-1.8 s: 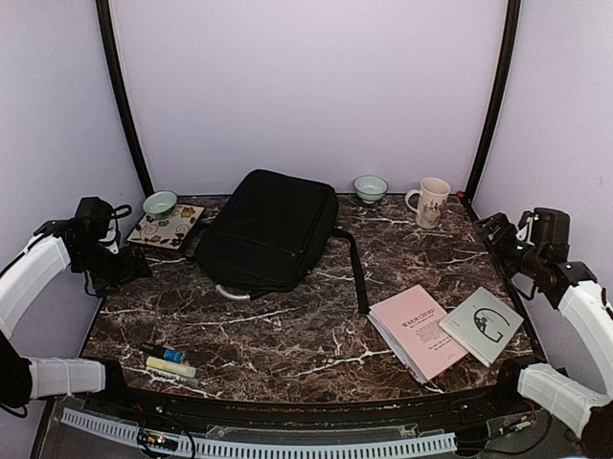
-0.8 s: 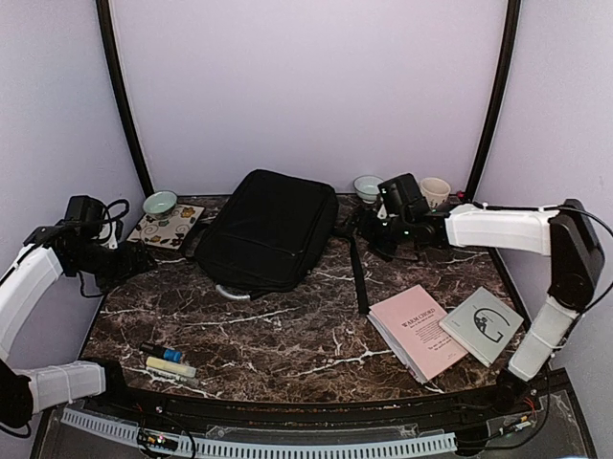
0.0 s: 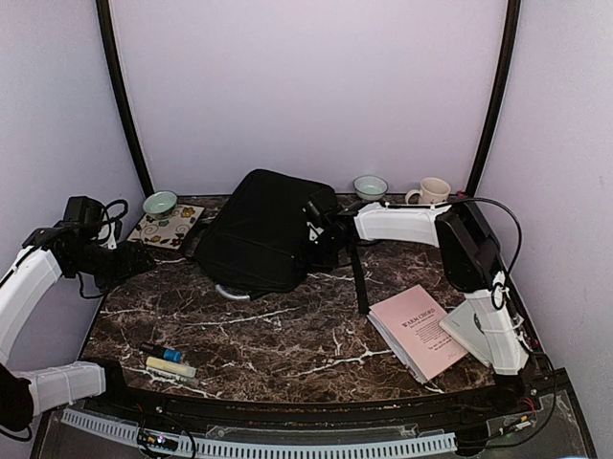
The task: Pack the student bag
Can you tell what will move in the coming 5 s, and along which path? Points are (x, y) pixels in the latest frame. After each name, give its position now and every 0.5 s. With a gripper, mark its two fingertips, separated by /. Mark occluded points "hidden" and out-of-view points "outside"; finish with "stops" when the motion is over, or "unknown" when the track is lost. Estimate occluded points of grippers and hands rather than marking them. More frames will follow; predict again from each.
black backpack: (267, 231) (268, 237) (273, 250) (276, 261) (275, 262) (274, 261) (272, 255) stops
robot's left gripper: (126, 279)/(156, 264) (145, 273)/(173, 264) (208, 250)/(230, 268) (270, 284)/(279, 317) (293, 283)/(301, 316) (305, 288)/(305, 288) (303, 272)/(304, 273) (298, 251)/(298, 252) (302, 259)/(302, 259) stops
robot's right gripper: (294, 267)/(309, 270) (300, 267)/(303, 267) (319, 273)/(320, 273) (324, 272)/(325, 272) (319, 272)/(320, 273) (321, 269)/(322, 270) (328, 247)/(354, 251) (363, 271)/(377, 259) (345, 265)/(352, 255) (338, 259)/(342, 253) (340, 257)/(340, 257)

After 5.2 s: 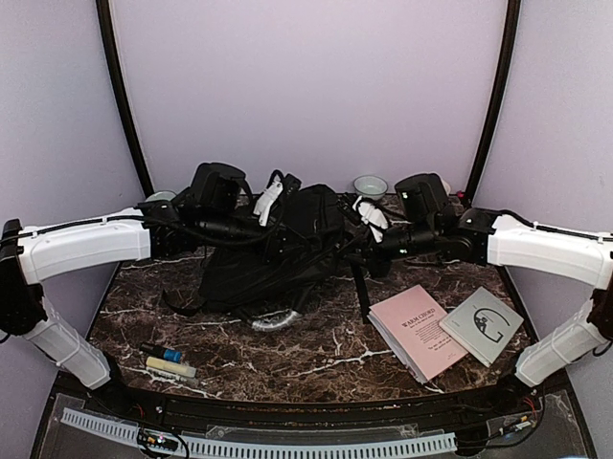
black backpack: (276, 252) (277, 255) (281, 251) (289, 240) (298, 220) (300, 213) (302, 203) (304, 199) (292, 215) (269, 244) (252, 266)
robot's left gripper: (306, 244)/(306, 244) (321, 251)/(322, 251) (332, 243)/(332, 243) (343, 210)/(343, 210) (331, 163)/(332, 162) (328, 146)/(329, 145) (328, 132)/(328, 132) (327, 130)/(328, 129) (304, 149)/(305, 148) (292, 210)/(292, 210) (289, 245)/(317, 249)
robot's right gripper: (339, 256)/(339, 256) (339, 275)/(339, 275) (331, 272)/(331, 272) (326, 267)/(326, 267) (320, 256)/(320, 256) (319, 264)/(319, 264) (304, 277)/(304, 277) (295, 275)/(295, 275) (298, 289)/(326, 266) (353, 264)/(386, 257) (434, 274)/(467, 292)

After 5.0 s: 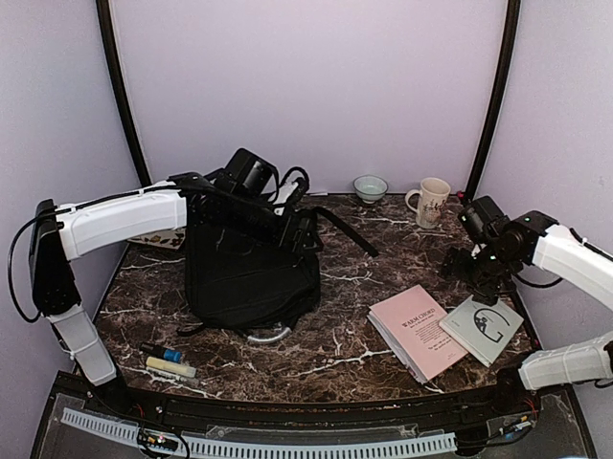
black backpack: (252, 266) (252, 266) (252, 266) (252, 266) (252, 266) (252, 266) (252, 266) (253, 266) (260, 263) (267, 252) (272, 246)
pale grey book with G: (482, 324) (481, 324) (477, 321) (470, 310) (472, 296) (453, 279) (419, 258) (415, 256) (410, 256) (366, 264) (375, 258)
robot's left gripper: (294, 243)/(321, 248) (302, 242)/(327, 250) (304, 243)/(329, 252) (311, 236)/(335, 246) (305, 227)/(331, 239) (259, 263)/(279, 289) (262, 290)/(278, 318) (257, 285)/(271, 312) (276, 273)/(277, 274) (292, 232)/(293, 233) (298, 222)/(298, 223)
robot's right gripper: (441, 277)/(474, 296) (490, 300)/(514, 331) (482, 313)/(497, 348) (479, 313)/(482, 335) (486, 300)/(486, 307) (477, 249)/(479, 255) (432, 250)/(436, 256) (429, 248)/(433, 254) (425, 249)/(428, 254) (377, 255)/(381, 259) (383, 246)/(388, 250)

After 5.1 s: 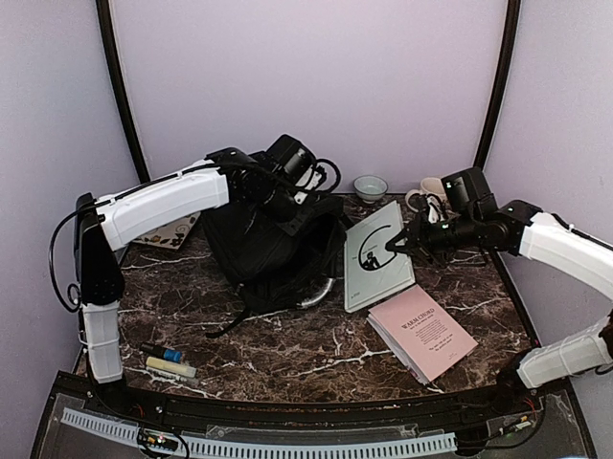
black backpack: (273, 245) (278, 241) (284, 238) (291, 243) (284, 246) (278, 254) (272, 260) (267, 266) (262, 273) stops
pale grey book with G: (377, 257) (364, 258) (347, 257) (322, 244) (308, 238) (286, 248) hidden hidden hidden hidden hidden
pink Warm Chord book: (420, 333) (420, 333) (420, 333) (420, 333) (420, 333) (420, 333) (420, 333) (420, 333) (420, 333) (413, 332) (406, 331)
robot's left gripper: (298, 221)/(298, 222) (304, 219)/(304, 219) (318, 209)/(318, 209) (323, 208)/(324, 208) (319, 207)/(319, 207) (306, 207)/(307, 207) (300, 231)/(301, 231) (279, 232)/(310, 243) (328, 267)/(349, 279) (351, 310)/(369, 318) (356, 315)/(375, 318)
robot's right gripper: (387, 247)/(392, 251) (390, 246)/(394, 250) (359, 247)/(363, 252) (331, 227)/(335, 232) (318, 221)/(322, 225) (308, 204)/(325, 221) (374, 210)/(401, 221) (418, 275)/(457, 282) (433, 321)/(471, 329) (426, 321)/(456, 339) (414, 319)/(438, 345)

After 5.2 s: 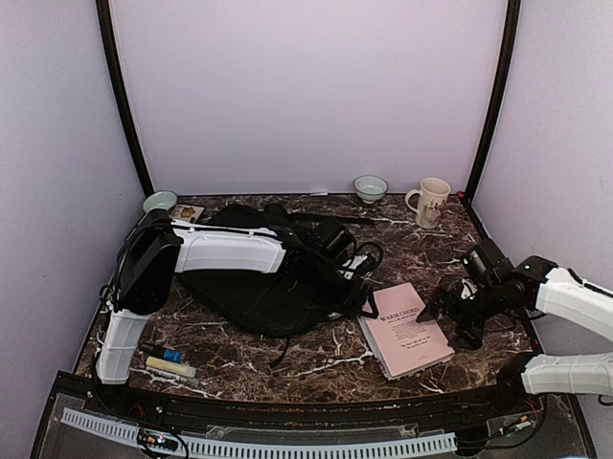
black backpack: (262, 273) (262, 273) (262, 273) (262, 273) (262, 273) (262, 273) (262, 273) (262, 273) (262, 273) (266, 265) (269, 258)
pink Warm Chord book: (403, 331) (406, 331) (403, 334) (398, 334) (399, 306) (410, 232) (414, 197) (422, 200) (433, 222) (417, 213) (390, 214)
robot's left gripper: (357, 315)/(376, 317) (362, 322)/(373, 322) (366, 321)/(371, 322) (366, 321)/(368, 321) (362, 317)/(365, 317) (331, 253)/(354, 253) (277, 232)/(298, 238) (309, 268)/(331, 281) (300, 276)/(318, 289) (313, 263)/(313, 263) (309, 220)/(309, 220)
robot's right gripper: (419, 319)/(449, 342) (422, 337)/(456, 354) (413, 339)/(440, 359) (408, 338)/(418, 358) (412, 326)/(416, 335) (420, 232)/(426, 240) (409, 183)/(416, 191) (448, 217)/(456, 225) (441, 226)/(449, 233) (433, 219)/(440, 227) (398, 217)/(403, 225)

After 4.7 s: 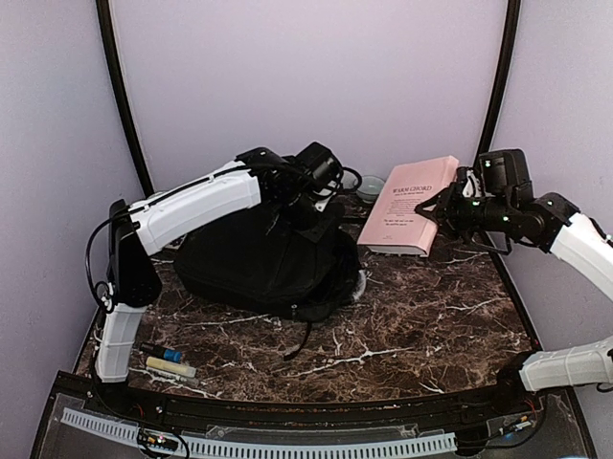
black backpack: (268, 262) (270, 255) (279, 247) (279, 243) (302, 246) (332, 253) (322, 259) (295, 270) (292, 270) (290, 270) (280, 279)
pink Warm Chord book: (408, 208) (380, 217) (338, 216) (319, 217) hidden (348, 235) (342, 241) (316, 258) (314, 261) hidden hidden
robot's left gripper: (315, 235)/(315, 235) (313, 221)/(313, 221) (321, 202)/(321, 202) (320, 187)/(320, 187) (328, 183)/(328, 183) (340, 187)/(340, 187) (348, 207)/(348, 207) (327, 221)/(327, 221) (328, 223)/(328, 223) (327, 224)/(327, 224) (312, 242)/(312, 242)
robot's right gripper: (417, 209)/(423, 217) (387, 219)/(391, 227) (335, 217)/(339, 224) (304, 213)/(313, 228) (320, 223)/(347, 241) (367, 218)/(394, 235) (360, 195)/(386, 219) (386, 226)/(409, 242) (348, 245)/(364, 255) (321, 276)/(333, 283) (366, 244)/(393, 259)

